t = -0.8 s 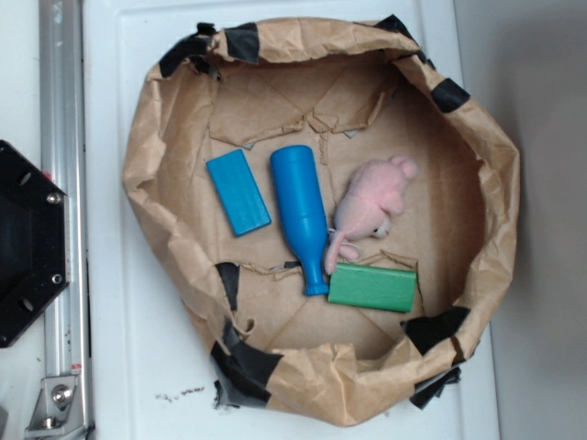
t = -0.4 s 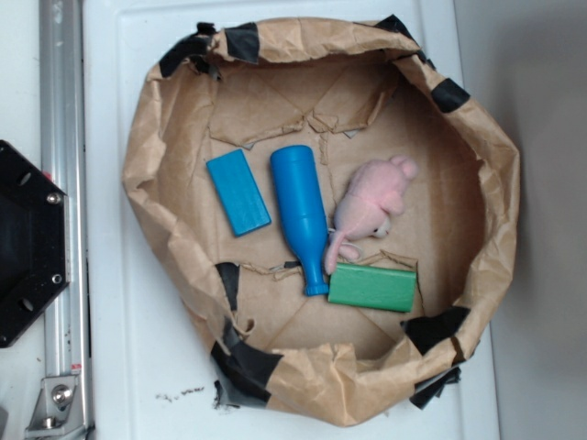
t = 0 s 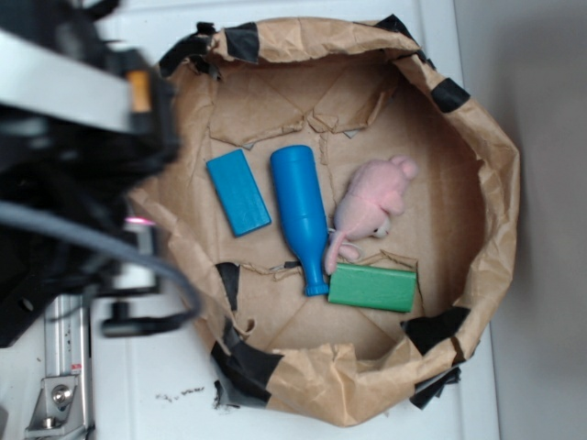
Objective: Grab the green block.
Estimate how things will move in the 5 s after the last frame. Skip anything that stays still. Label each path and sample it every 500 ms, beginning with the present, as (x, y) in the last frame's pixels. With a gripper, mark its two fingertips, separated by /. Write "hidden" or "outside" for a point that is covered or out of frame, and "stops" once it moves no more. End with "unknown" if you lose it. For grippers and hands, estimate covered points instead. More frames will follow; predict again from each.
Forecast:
green block: (371, 288) hidden hidden hidden hidden hidden (353, 310) (353, 310) (353, 310) (354, 304) (356, 293)
blue block: (238, 192) (238, 192) (238, 192) (238, 192) (238, 192) (226, 193) (214, 193) hidden hidden hidden (214, 193)
blue plastic bottle: (301, 214) hidden hidden hidden (292, 216) (274, 214) (256, 212) (256, 212) (256, 212) hidden hidden
pink plush bunny: (370, 205) (370, 205) (370, 205) (363, 201) (355, 195) (331, 196) (308, 198) (308, 198) (308, 198) hidden (311, 190)
robot gripper: (128, 270)/(124, 156) (235, 292)/(235, 179) (341, 314)/(345, 202) (381, 325)/(390, 222) (380, 322)/(388, 229) (371, 296)/(376, 195) (353, 264)/(359, 154) (347, 281)/(354, 173) (349, 328)/(358, 225) (348, 332)/(357, 246) (351, 321)/(360, 268)

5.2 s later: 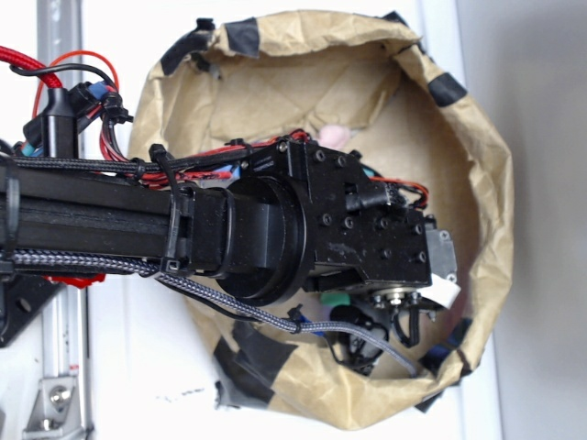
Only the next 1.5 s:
green block: (361, 290) (353, 274) (334, 217) (347, 165)
robot gripper: (357, 315)/(364, 267) (352, 299)/(358, 251) (341, 245)/(349, 195) (359, 192)/(361, 140)

